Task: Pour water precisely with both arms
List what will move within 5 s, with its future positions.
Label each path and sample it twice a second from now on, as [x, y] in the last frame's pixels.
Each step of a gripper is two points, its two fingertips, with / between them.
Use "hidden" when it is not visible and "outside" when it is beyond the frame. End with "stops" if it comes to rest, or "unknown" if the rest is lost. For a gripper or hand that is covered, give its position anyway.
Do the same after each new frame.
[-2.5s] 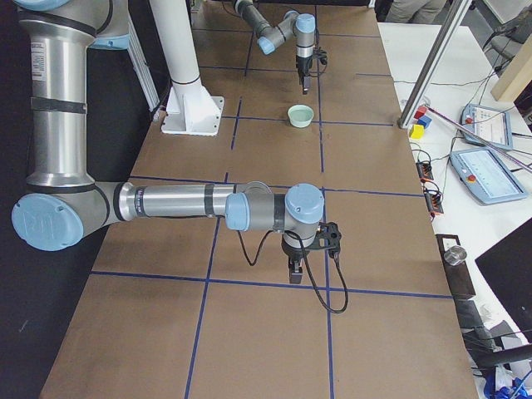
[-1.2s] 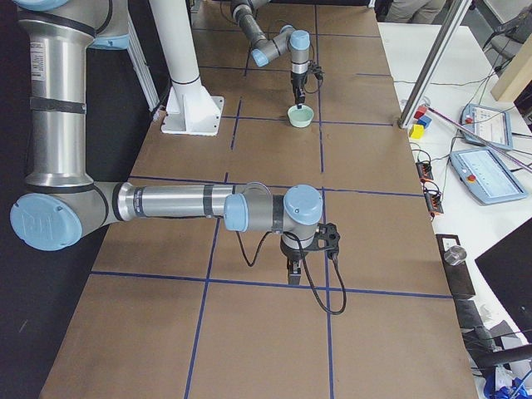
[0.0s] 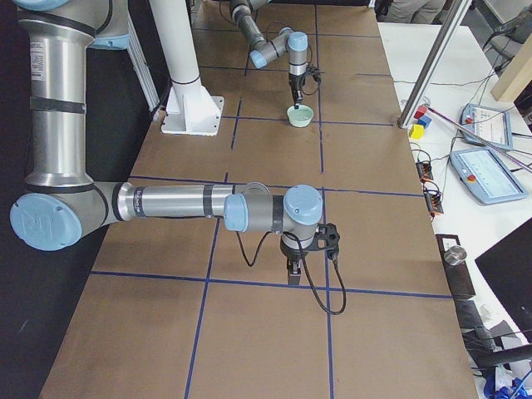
pale green bowl: [300, 116] [300, 116] [305, 106] [309, 96] [313, 82] [316, 66] [317, 62] [317, 62] [316, 61] [313, 59] [303, 52]
robot's left gripper: [297, 108]/[297, 109] [298, 108]/[298, 109] [302, 106]/[302, 106] [306, 91]/[306, 91] [311, 57]/[311, 57] [313, 56]/[313, 56] [315, 56]/[315, 56] [315, 56]/[315, 56] [315, 56]/[315, 56] [312, 54]/[312, 54] [302, 45]/[302, 45]

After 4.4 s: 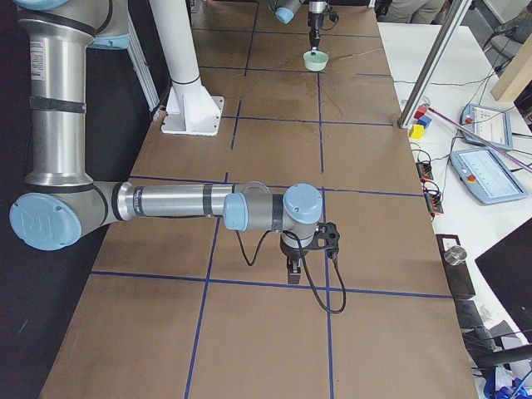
pale green bowl: [315, 61] [304, 54] [299, 47] [296, 42] [295, 44] [294, 45] stops
robot's left gripper: [313, 55]/[313, 55] [304, 48]/[304, 48] [299, 38]/[298, 38] [296, 35]/[296, 36] [295, 38]/[295, 38] [293, 39]/[293, 39] [293, 38]/[293, 40] [301, 25]/[299, 29] [304, 3]/[300, 9] outside outside

